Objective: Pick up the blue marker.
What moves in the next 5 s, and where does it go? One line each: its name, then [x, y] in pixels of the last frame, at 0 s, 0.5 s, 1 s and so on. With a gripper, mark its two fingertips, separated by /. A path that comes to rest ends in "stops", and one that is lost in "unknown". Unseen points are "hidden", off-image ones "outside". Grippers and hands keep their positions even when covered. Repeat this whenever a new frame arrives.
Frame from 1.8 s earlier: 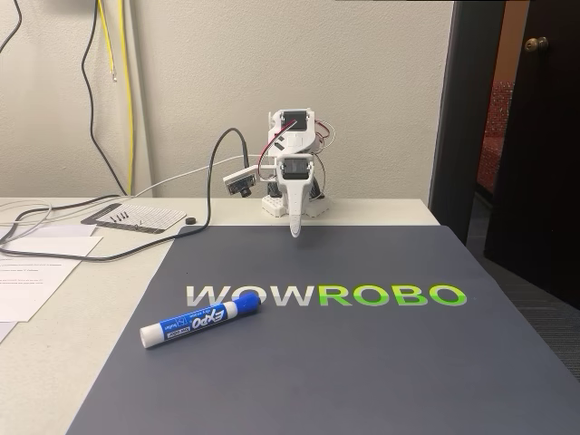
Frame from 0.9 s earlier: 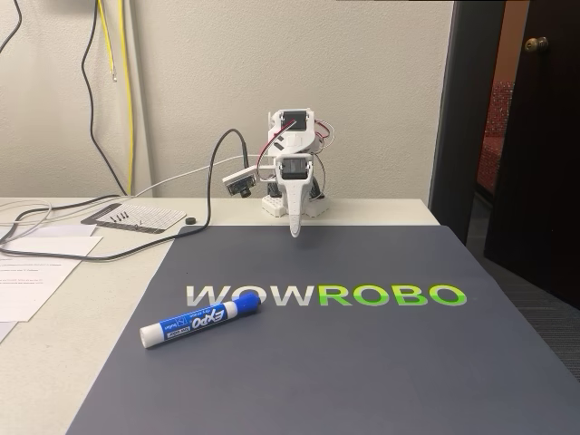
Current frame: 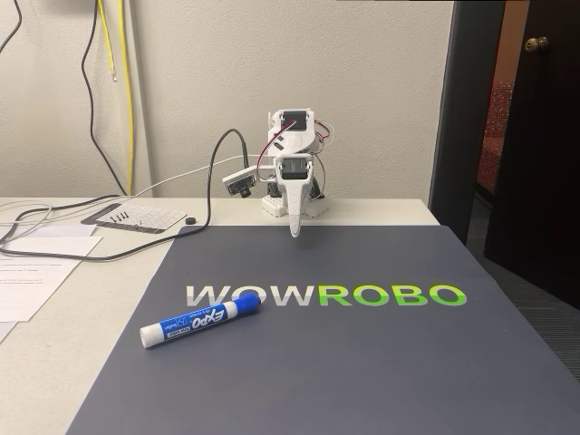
gripper: [296, 236]/[296, 236] [296, 236]/[296, 236] [296, 236]/[296, 236] [296, 236]/[296, 236] [296, 236]/[296, 236] [297, 236]/[297, 236] [297, 236]/[297, 236] [299, 231]/[298, 230] [299, 196]/[299, 196] [289, 191]/[290, 191] [253, 216]/[257, 216]

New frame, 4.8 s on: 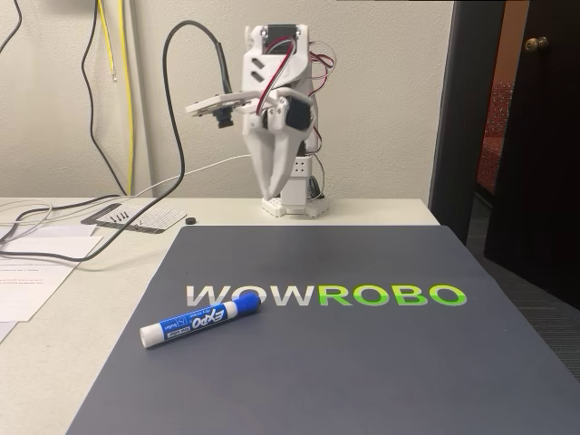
blue Expo marker: [200, 320] [200, 320] [200, 320] [200, 320] [202, 322] [202, 324] [203, 319] [205, 311] [243, 271] [272, 190] [292, 123]
gripper: [271, 200]/[271, 200] [230, 253]/[245, 254] [195, 267]/[204, 269] [193, 290]/[205, 295] [210, 313]/[225, 318] [206, 318]/[221, 323] [199, 329]/[211, 333] [199, 319]/[204, 321] [243, 272]/[247, 274] [275, 186]/[278, 184] [293, 126]/[296, 123]

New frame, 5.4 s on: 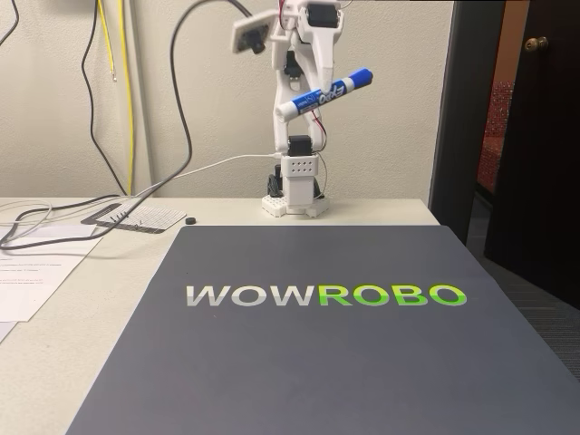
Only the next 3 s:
blue Expo marker: [325, 94] [322, 157] [303, 197] [285, 209] [283, 208] [286, 206] [288, 205]
gripper: [323, 105]/[325, 101] [329, 164]/[330, 160] [302, 205]/[303, 201] [283, 216]/[283, 213] [282, 215]/[281, 211] [288, 208]/[288, 204] [288, 212]/[288, 207]

